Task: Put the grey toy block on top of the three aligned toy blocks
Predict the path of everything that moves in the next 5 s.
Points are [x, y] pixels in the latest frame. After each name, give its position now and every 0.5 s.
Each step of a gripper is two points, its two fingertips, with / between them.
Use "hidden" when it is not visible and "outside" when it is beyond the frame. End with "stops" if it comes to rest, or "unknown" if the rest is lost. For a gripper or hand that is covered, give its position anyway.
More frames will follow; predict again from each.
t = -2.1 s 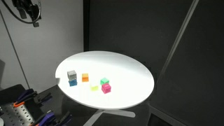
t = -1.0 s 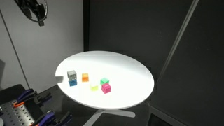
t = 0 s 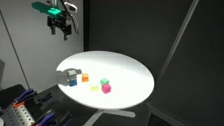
gripper: [65, 40]/[54, 35] [71, 50]/[60, 46] [76, 55]/[67, 51] [79, 59]/[71, 55] [78, 62]/[72, 59] [76, 65]/[71, 62] [76, 65]/[71, 62] [76, 66]/[70, 63] [75, 69]/[70, 65] [74, 71]/[69, 67] [75, 72]/[70, 68]

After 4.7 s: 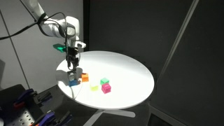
grey toy block: [72, 75] [72, 75] [72, 75] [72, 75] [72, 75] [72, 74] [75, 72] [81, 70] [89, 69] [95, 70] [97, 72]
gripper: [74, 71]/[69, 67] [75, 72]/[70, 69] [76, 74]/[71, 70] [76, 75]/[71, 71] [75, 77]/[72, 74] [75, 75]/[72, 73] [76, 72]/[73, 70] [84, 71]/[81, 68] [92, 70]/[89, 68] [97, 71]/[95, 68] [99, 74]/[97, 71]

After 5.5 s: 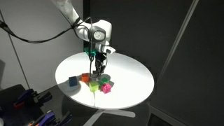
grey toy block: [97, 75] [99, 77] [100, 78] [101, 79] stops
gripper: [99, 77]/[97, 74] [101, 78]/[99, 75] [103, 79]/[101, 76] [104, 79]/[102, 76] [103, 79]/[101, 76] [104, 79]/[100, 74] [102, 77]/[98, 72] [96, 75]/[92, 70] [90, 72]/[84, 68] [81, 68]/[75, 64] [74, 61]/[68, 58]

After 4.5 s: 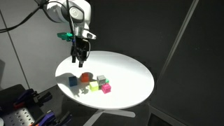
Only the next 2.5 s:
gripper: [80, 67]/[74, 63] [74, 61]/[67, 57] [69, 53]/[62, 49] [63, 42]/[54, 38] [59, 36]/[50, 32] [59, 35]/[50, 32]

